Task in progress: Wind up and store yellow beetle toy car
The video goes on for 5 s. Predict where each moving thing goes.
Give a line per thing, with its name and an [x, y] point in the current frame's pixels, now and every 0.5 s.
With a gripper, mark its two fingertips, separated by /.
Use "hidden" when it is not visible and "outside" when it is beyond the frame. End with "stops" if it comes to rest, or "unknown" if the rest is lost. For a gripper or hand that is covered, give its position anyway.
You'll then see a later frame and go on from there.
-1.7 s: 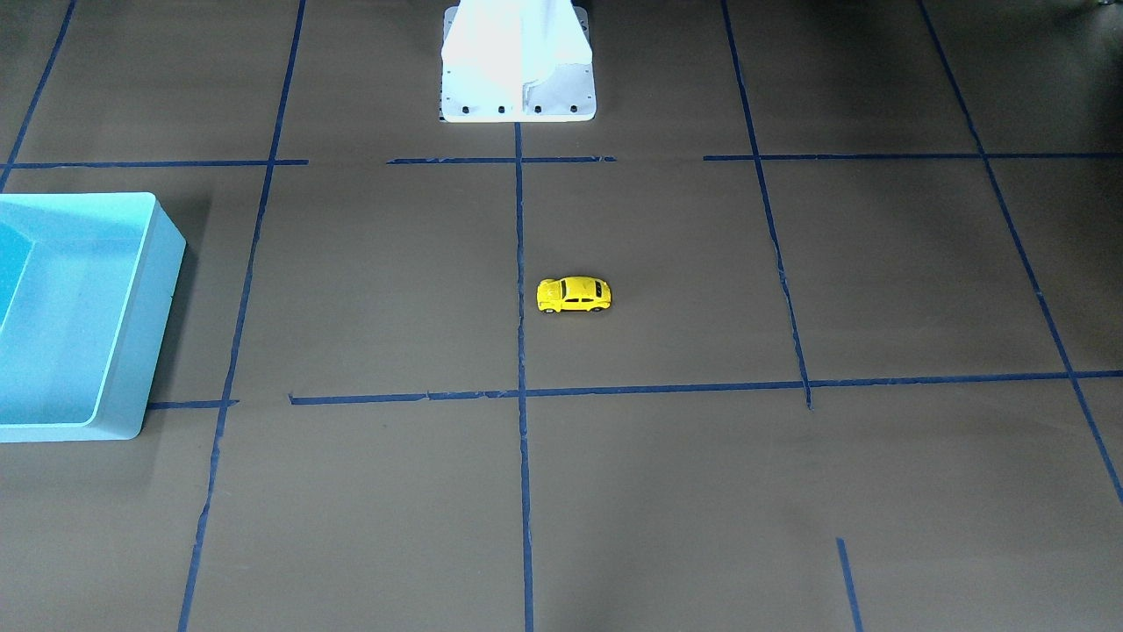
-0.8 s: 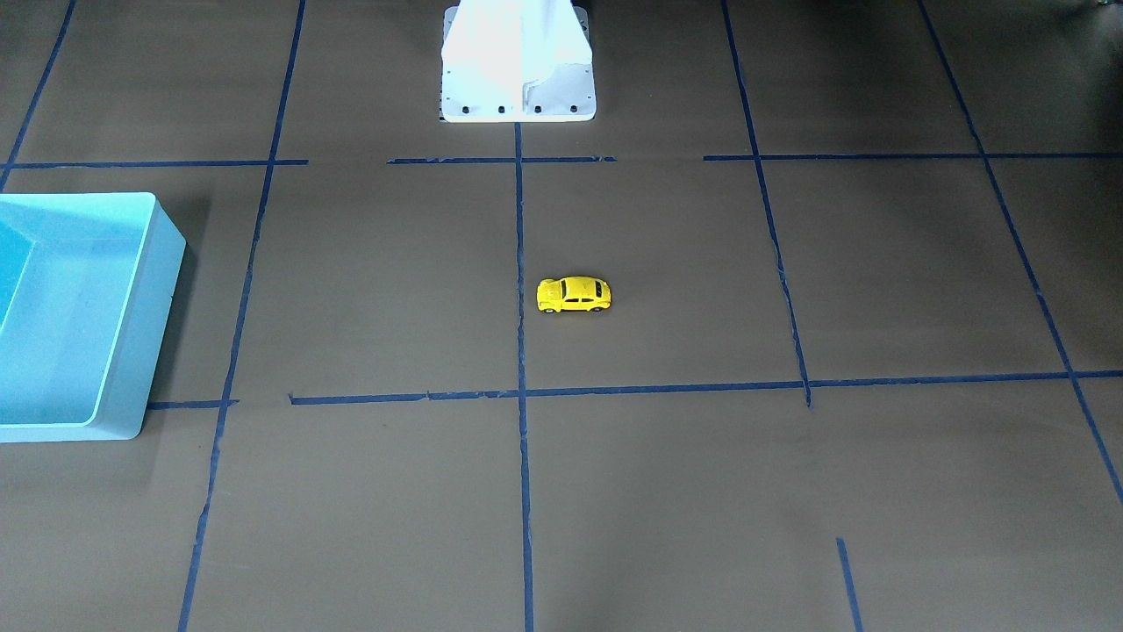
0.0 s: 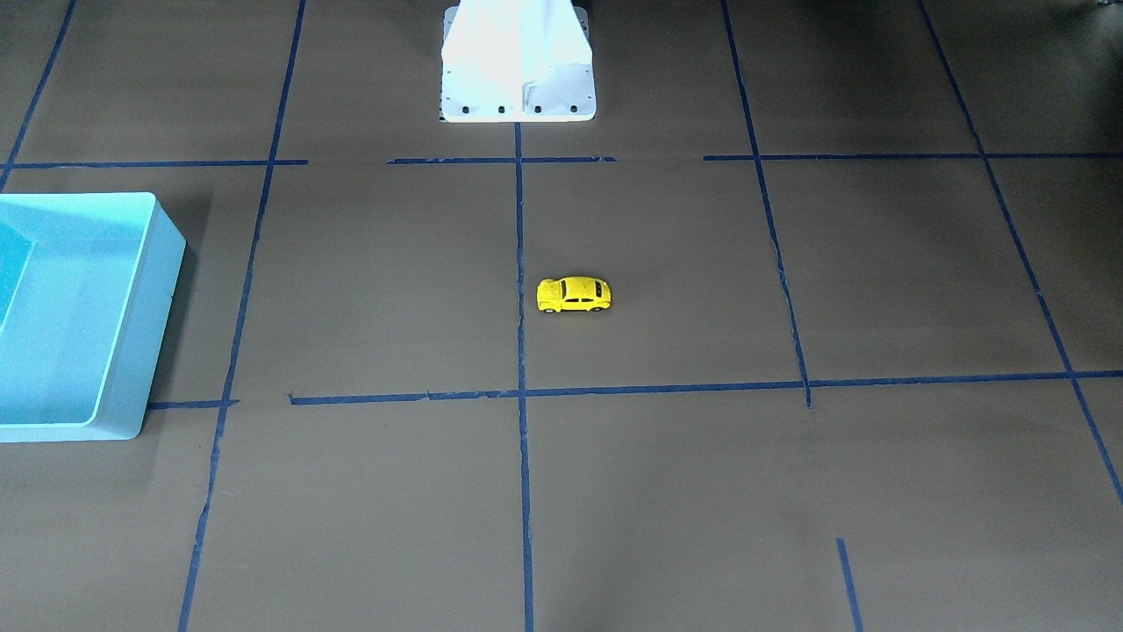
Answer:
robot's left gripper: outside outside outside/[1098, 254] [965, 315]/[907, 258] [832, 297]/[804, 234] [739, 301]/[727, 237] [660, 293]/[657, 231] [599, 297]/[594, 239] [579, 305]/[574, 249] [574, 316]/[569, 261] [571, 327]/[564, 273]

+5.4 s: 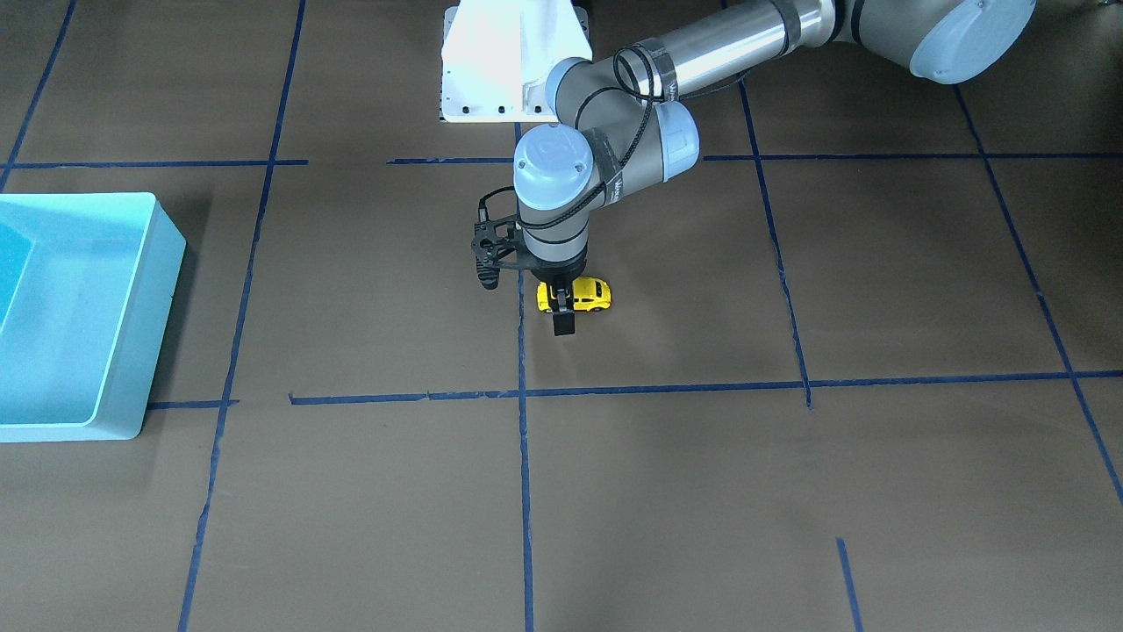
yellow beetle toy car: [574, 295] [574, 295] [574, 295] [572, 301] [570, 306] [569, 312] [568, 314] [567, 315] [570, 316] [583, 315] [596, 315]
robot's left gripper: [561, 327]/[556, 274] [553, 319]/[549, 267] [553, 317]/[549, 269] [553, 313]/[551, 283] [556, 323]/[554, 294] [545, 329]/[544, 300] [543, 332]/[542, 303] [544, 333]/[543, 304] [544, 331]/[542, 302] [550, 330]/[548, 301] [568, 331]/[565, 301]

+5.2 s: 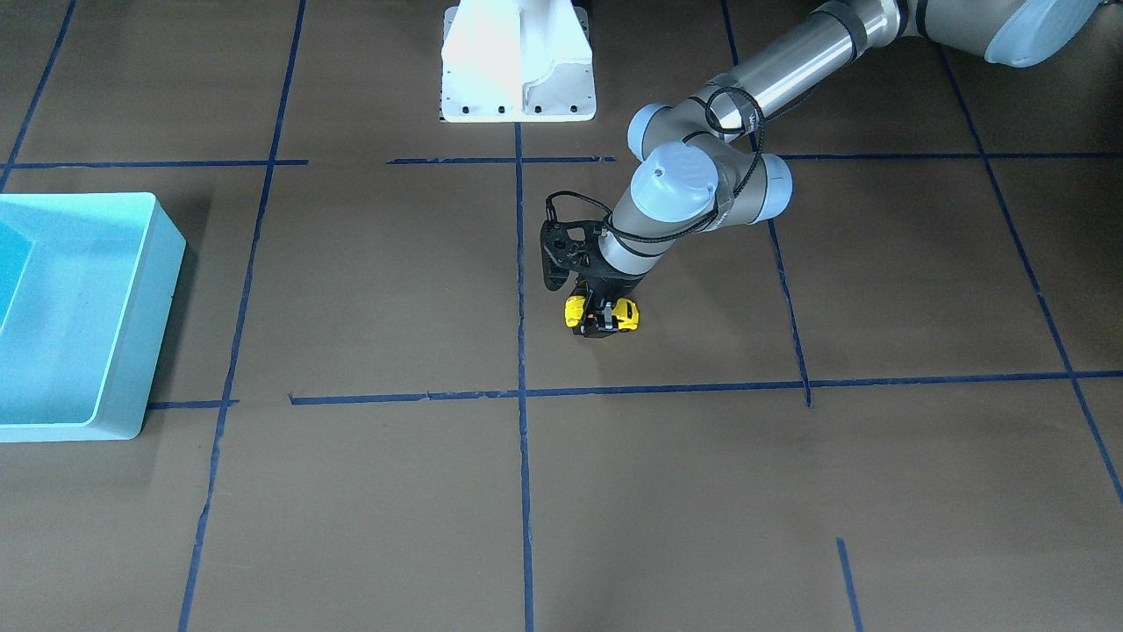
yellow beetle toy car: [602, 314] [619, 312] [645, 311] [676, 311] [631, 311] [582, 311] [419, 312] [239, 312] [228, 312] [217, 312] [212, 312]
robot's left gripper: [577, 331]/[574, 302] [594, 328]/[591, 298] [615, 328]/[611, 299] [655, 329]/[650, 301] [697, 336]/[687, 295] [709, 343]/[695, 291] [713, 341]/[696, 287] [733, 311]/[709, 256] [788, 275]/[750, 221] [900, 262]/[847, 215] [1111, 246]/[1038, 219]

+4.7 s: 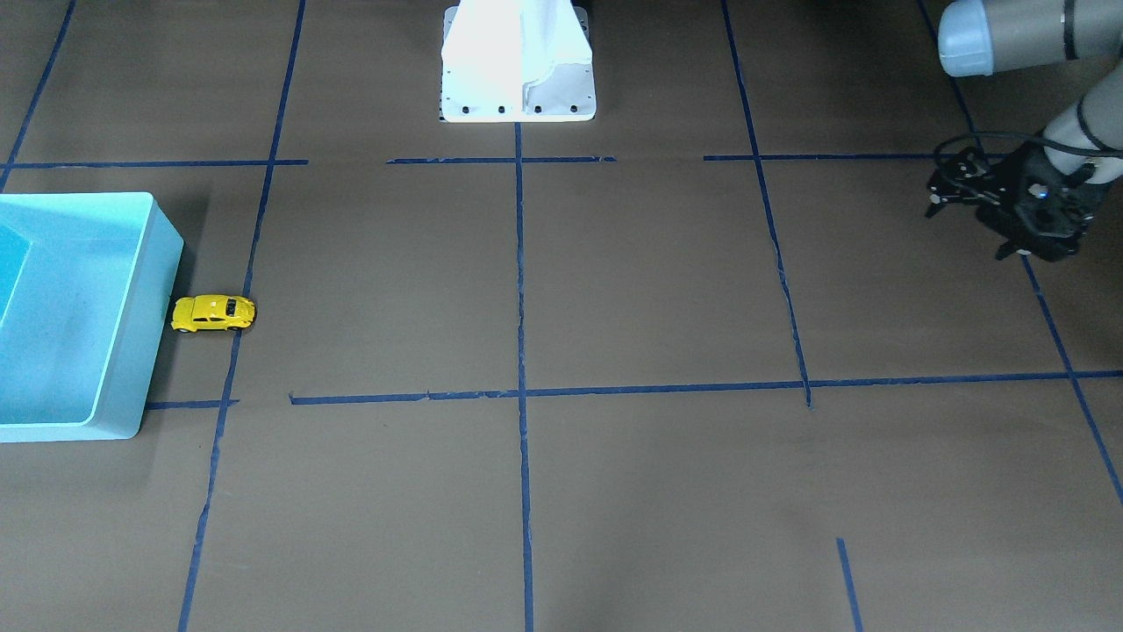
yellow beetle toy car: [212, 312] [212, 312] [212, 312] [212, 312] [212, 312] [212, 312] [212, 312] [212, 312] [213, 313] [199, 307] [138, 279]
robot's left gripper: [988, 256]/[925, 217] outside/[1104, 221] outside outside outside outside outside outside outside outside outside
robot's right gripper: outside outside outside [137, 260]/[85, 316] [225, 254]/[195, 308] [225, 267]/[211, 321] [218, 278]/[208, 331] [216, 281]/[206, 335] [213, 288]/[202, 342] [217, 314]/[211, 344] [202, 283]/[195, 310]

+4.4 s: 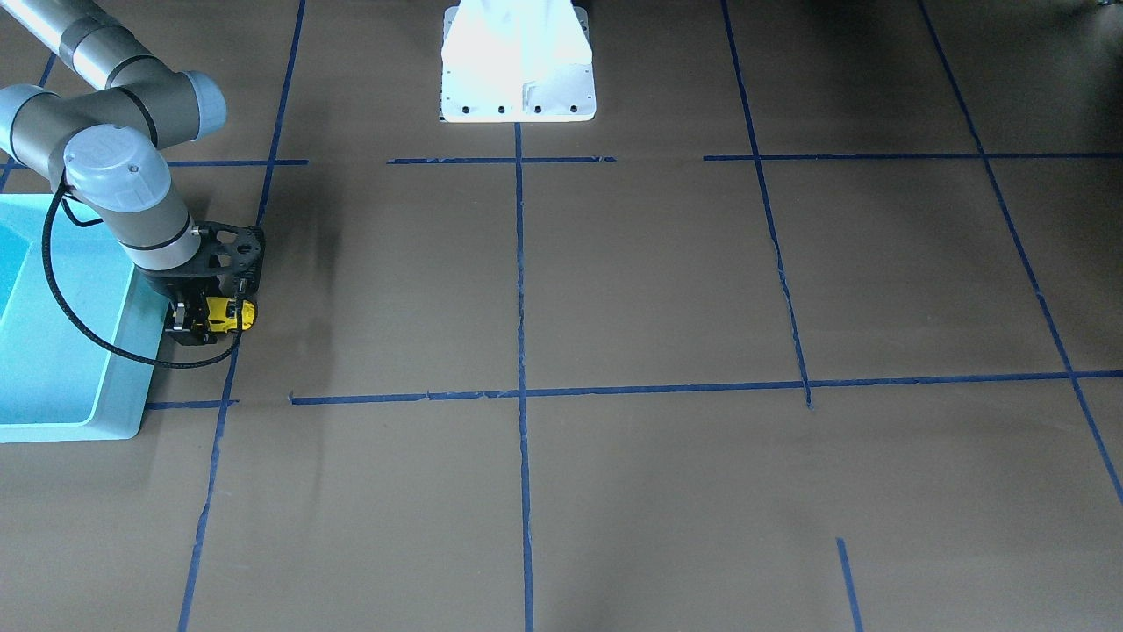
yellow beetle toy car: [214, 314] [152, 286] [91, 257] [48, 245] [48, 272] [49, 300] [52, 322] [62, 331] stops
robot's right gripper: [217, 303]/[208, 350] [209, 301]/[203, 328] [123, 227]/[112, 256] [43, 255]/[34, 284] [47, 310]/[39, 337] [50, 315]/[42, 342] [52, 313]/[44, 343] [63, 287]/[48, 343] outside outside outside

